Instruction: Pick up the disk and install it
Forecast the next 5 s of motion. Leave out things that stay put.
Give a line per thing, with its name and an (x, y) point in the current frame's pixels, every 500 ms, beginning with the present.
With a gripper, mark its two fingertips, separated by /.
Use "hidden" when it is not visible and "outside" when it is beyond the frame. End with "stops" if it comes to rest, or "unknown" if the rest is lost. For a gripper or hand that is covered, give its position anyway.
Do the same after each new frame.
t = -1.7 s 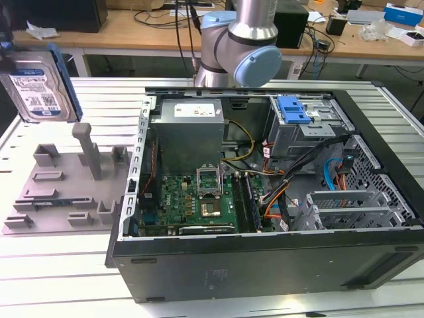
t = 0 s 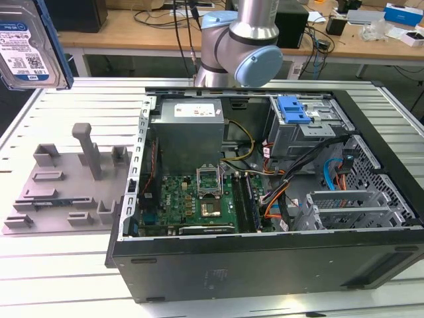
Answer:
hard disk in blue caddy: (28, 48) (38, 50) (49, 52) (59, 54) (70, 56) (83, 57) (98, 59) (113, 62) (128, 65) (146, 71) (166, 77)
gripper: outside outside (6, 23)/outside (21, 24)/(13, 32) (37, 25)/(30, 34) (60, 28)/(53, 36) (80, 30)/(75, 39) (97, 34)/(92, 43) (109, 37)/(105, 47) (126, 44)/(123, 54) (147, 51)/(145, 62)

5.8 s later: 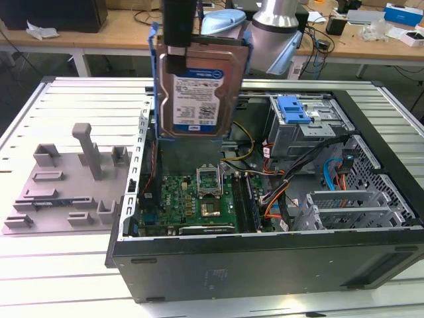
hard disk in blue caddy: (198, 87) (219, 93) (239, 100) (260, 105) (268, 108) (276, 111) (279, 112) (280, 112) (282, 112) (284, 113) (287, 117)
gripper: (178, 59)/(178, 70) (203, 65)/(204, 78) (221, 70)/(224, 84) (238, 75)/(241, 89) (253, 81)/(258, 95) (255, 82)/(259, 96) (255, 82)/(259, 97) (255, 82)/(260, 97) (255, 83)/(260, 97) (260, 83)/(266, 97) (265, 87)/(271, 101)

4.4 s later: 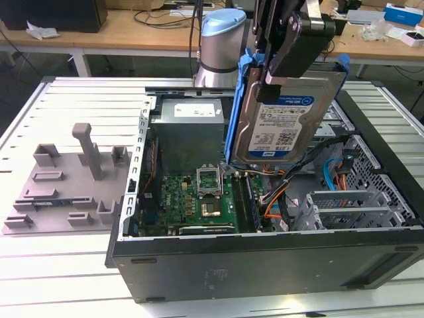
hard disk in blue caddy: (283, 112) (286, 116) (290, 120) (293, 123) (304, 126) (322, 129) (344, 133) (366, 137) (376, 140) (385, 145) (389, 147)
gripper: (258, 83)/(263, 97) (265, 85)/(270, 99) (266, 92)/(272, 108) (267, 94)/(272, 110) (276, 96)/(282, 112) (299, 102)/(306, 118) (324, 105)/(333, 122) (346, 109)/(356, 126) (361, 113)/(372, 130) (370, 117)/(382, 133) (370, 121)/(383, 137)

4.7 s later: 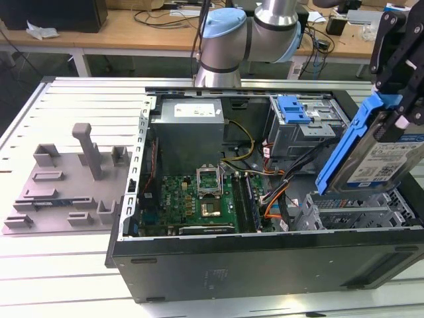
hard disk in blue caddy: (389, 146) (389, 148) (389, 149) (387, 149) (386, 150) (386, 151) (386, 152) (385, 154) (383, 156) (380, 160) (377, 164)
gripper: (371, 119)/(383, 136) (370, 121)/(383, 137) (370, 121)/(383, 138) (368, 119)/(380, 135) (366, 122)/(378, 139) (366, 125)/(378, 141) (366, 126)/(378, 142) (366, 128)/(377, 144) (365, 130)/(376, 146) (364, 133)/(375, 149) (363, 136)/(373, 152)

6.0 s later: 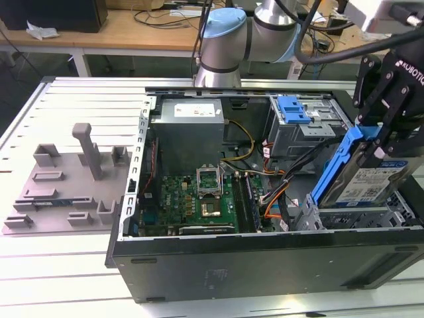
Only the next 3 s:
hard disk in blue caddy: (372, 172) (368, 178) (363, 184) (359, 192) (350, 205) (341, 219) (341, 219)
gripper: (355, 146)/(365, 162) (351, 152)/(361, 168) (346, 160)/(354, 176) (341, 166)/(350, 182) (338, 165)/(350, 188) stops

